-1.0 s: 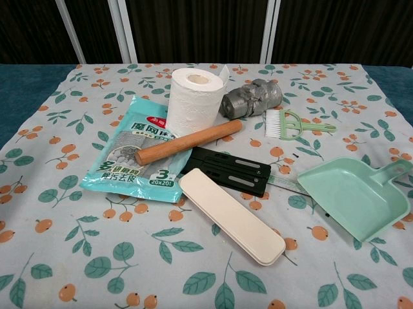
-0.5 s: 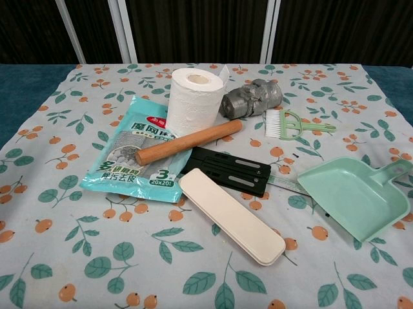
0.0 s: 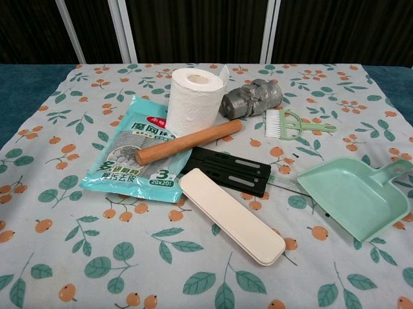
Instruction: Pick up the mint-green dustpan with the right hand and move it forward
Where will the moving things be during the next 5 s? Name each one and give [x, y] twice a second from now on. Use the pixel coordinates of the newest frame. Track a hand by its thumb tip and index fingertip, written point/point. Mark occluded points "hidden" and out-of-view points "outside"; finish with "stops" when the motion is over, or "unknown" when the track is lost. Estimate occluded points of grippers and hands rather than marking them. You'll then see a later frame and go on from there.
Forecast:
mint-green dustpan: [356, 194] [356, 194] [356, 194] [356, 194] [356, 194] [356, 194] [357, 194] [358, 189] [353, 176] [349, 138] [349, 67]
right robot hand: outside [412, 140]/[400, 116] [412, 165]/[389, 143] [412, 181]/[386, 159] [405, 186]/[380, 163] [395, 182]/[378, 166] [392, 183]/[378, 168] [392, 186]/[380, 171] [390, 177]/[379, 163] [387, 147]/[378, 133] [385, 86]/[375, 72]

